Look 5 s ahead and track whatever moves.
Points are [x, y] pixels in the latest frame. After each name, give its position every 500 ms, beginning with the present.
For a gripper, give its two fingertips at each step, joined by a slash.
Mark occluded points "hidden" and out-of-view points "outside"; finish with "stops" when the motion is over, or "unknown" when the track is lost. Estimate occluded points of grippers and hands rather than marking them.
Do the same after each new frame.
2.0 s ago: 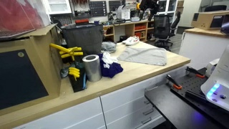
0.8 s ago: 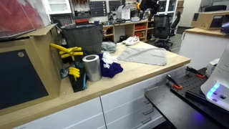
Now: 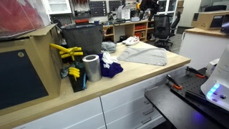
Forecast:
gripper: [149, 21]/[141, 18] [151, 24]/[143, 23] [155, 29]/[147, 29] [161, 34]/[153, 34] [164, 40]/[156, 41] [164, 47]/[156, 48] [164, 52]/[155, 53] [164, 58]/[156, 60] [169, 62]/[160, 64] [170, 64]/[162, 66] [165, 64]/[163, 64]

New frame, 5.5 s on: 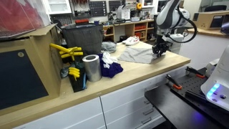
gripper: [159, 57]/[158, 57] [156, 48]/[155, 48] [157, 44]/[155, 44] [158, 45]/[156, 45] [161, 52]/[160, 52] [163, 57]/[162, 58] [165, 59]/[164, 60] [158, 49]/[157, 50] [152, 47]/[151, 47] [147, 48]/[146, 48] [140, 51]/[139, 51]

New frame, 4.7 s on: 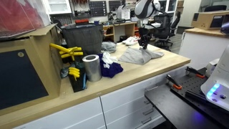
light grey cloth: [139, 56] [138, 55] [136, 55] [134, 55] stops
gripper: [145, 49]/[144, 50] [137, 50]/[137, 51] [130, 50]/[129, 51] [124, 53]/[123, 53] [125, 51]/[121, 53] [134, 41]/[126, 43] [141, 42]/[131, 43] [144, 47]/[133, 48] [146, 54]/[139, 55] [147, 55]/[136, 56] [145, 57]/[134, 59]

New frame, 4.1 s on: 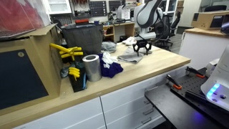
light grey cloth: [134, 55] [134, 55] [134, 55] [134, 55] [136, 57] [138, 59] [140, 59] stops
gripper: [146, 55]/[138, 56] [146, 55]/[136, 57] [144, 58]/[134, 59] [138, 61]/[132, 62] [139, 63]/[138, 63] [153, 66]/[151, 67] [157, 56]/[148, 58] [161, 46]/[150, 47] [161, 45]/[150, 46] [161, 45]/[150, 46] [159, 47]/[148, 47]

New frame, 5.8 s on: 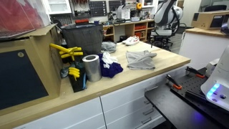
gripper: [162, 48]/[152, 47] [159, 51]/[150, 50] [156, 51]/[147, 50] [156, 54]/[147, 52] [154, 54]/[149, 53] [152, 54]/[150, 53] [154, 53]/[148, 52] [152, 53]/[149, 53] [149, 51]/[149, 51] [147, 46]/[147, 46] [148, 46]/[148, 46]

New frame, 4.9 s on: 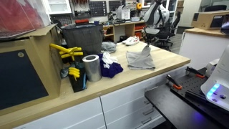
light grey cloth: [141, 59] [141, 59] [140, 59] [138, 59] [137, 59] [136, 59] [136, 59] [136, 59] [136, 59] [137, 59] [138, 58]
gripper: [149, 46]/[148, 46] [145, 45]/[144, 45] [140, 46]/[139, 46] [133, 46]/[133, 46] [127, 47]/[126, 46] [127, 47]/[123, 46] [138, 45]/[130, 43] [139, 48]/[132, 47] [137, 51]/[130, 49] [135, 52]/[133, 51] [136, 49]/[136, 49]

